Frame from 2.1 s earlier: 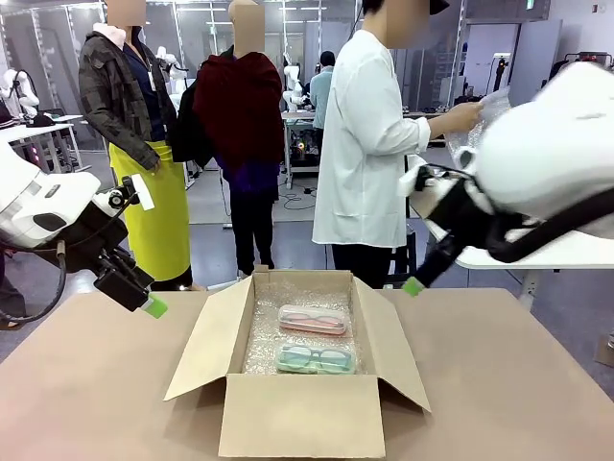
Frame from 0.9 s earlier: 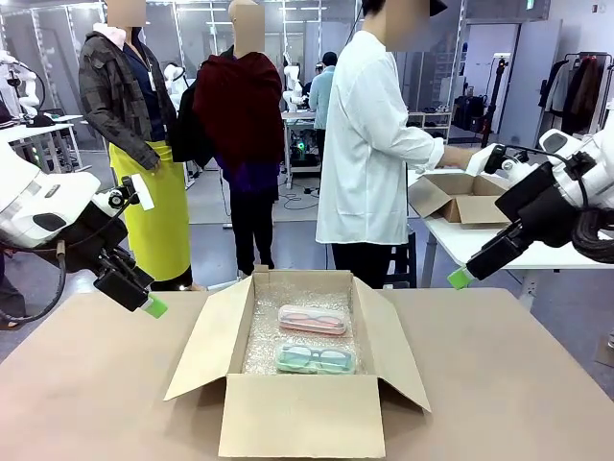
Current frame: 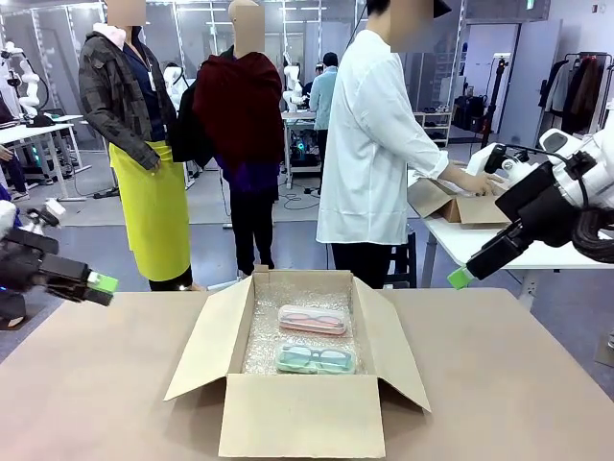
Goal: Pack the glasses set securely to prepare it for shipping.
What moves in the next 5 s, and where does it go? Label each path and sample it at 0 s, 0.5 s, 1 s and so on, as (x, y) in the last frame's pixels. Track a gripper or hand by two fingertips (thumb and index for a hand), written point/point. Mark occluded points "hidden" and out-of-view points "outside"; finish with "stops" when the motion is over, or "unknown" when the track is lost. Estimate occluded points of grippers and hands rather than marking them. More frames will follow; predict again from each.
open cardboard box with glasses cases: (300, 352) (300, 352) (300, 352) (300, 352) (300, 352) (300, 352) (300, 351) (301, 351) (302, 352) (292, 352) (241, 357)
pink glasses case: (313, 320) (313, 320) (313, 320) (313, 320) (313, 320) (313, 320) (313, 320) (313, 320) (313, 321) (305, 321) (263, 323)
green glasses case: (315, 360) (315, 360) (315, 360) (315, 360) (315, 360) (315, 360) (315, 360) (317, 360) (319, 361) (309, 362) (262, 364)
hand on the left: (500, 181)/(506, 189) (489, 180)/(496, 187) (481, 181)/(486, 190) (460, 181)/(458, 194) (456, 187)/(457, 198) (459, 189)/(459, 200) (461, 191)/(461, 201) (462, 189)/(460, 199) (457, 188)/(452, 199) (454, 198)/(451, 211) (453, 196)/(448, 211)
hand on the right: outside (460, 167)/(466, 174) outside outside outside outside outside outside outside (425, 174)/(429, 176) outside
robot's left gripper: (112, 288)/(109, 299) (160, 309)/(150, 326) (165, 308)/(153, 327) (174, 316)/(162, 336) (192, 326)/(180, 347) (204, 336)/(197, 351) (199, 334)/(196, 343) (195, 331)/(195, 333) (196, 330)/(196, 331) (194, 330)/(194, 332) (130, 338)/(130, 339)

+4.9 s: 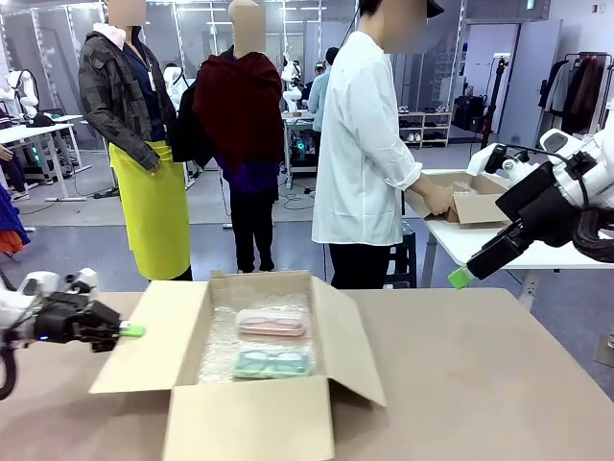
open cardboard box with glasses cases: (251, 356) (199, 359) (147, 362) (106, 365) stops
pink glasses case: (272, 323) (227, 324) (182, 325) (147, 327) stops
green glasses case: (272, 364) (221, 366) (169, 368) (129, 370) stops
open cardboard box: (466, 198) (467, 191) (467, 185) (468, 176) (474, 163) (473, 162) (469, 171) (459, 183) (390, 236) (339, 295) (317, 347)
bubble wrap sheet: (464, 198) (465, 192) (466, 186) (467, 177) (471, 163) (471, 162) hidden hidden (368, 255) (335, 288) (314, 331)
hand on the left: (453, 197)/(448, 211) (451, 194)/(448, 208) (450, 191)/(447, 204) (451, 183)/(448, 196) (456, 168)/(451, 181) (460, 164)/(454, 177) (437, 174)/(447, 191) (375, 208)/(387, 226) (339, 219)/(334, 230) (299, 241)/(286, 246) (275, 275)/(261, 280)
hand on the right: outside outside outside outside outside (462, 133)/(472, 134) (470, 149)/(479, 147) outside (387, 227)/(397, 231) (366, 242)/(379, 246) (352, 274)/(365, 279)
robot's left gripper: (149, 334)/(149, 336) (52, 344)/(52, 345) (0, 334)/(0, 336) outside outside outside outside (17, 242)/(3, 245) (92, 253)/(80, 246) (93, 259)/(82, 252) (93, 259)/(83, 252)

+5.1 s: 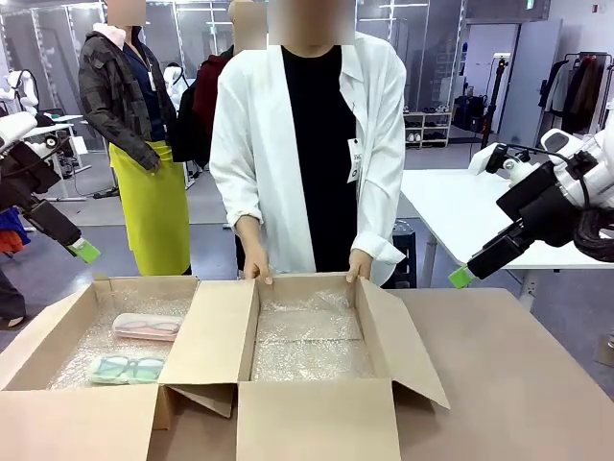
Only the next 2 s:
hand on the left: (270, 282)/(256, 287) (268, 277)/(254, 284) (248, 275)/(240, 281) (285, 273)/(277, 284) (327, 268)/(321, 279)
hand on the right: (349, 280)/(362, 285) (351, 276)/(363, 283) (387, 268)/(378, 276) (391, 258)/(388, 264) outside

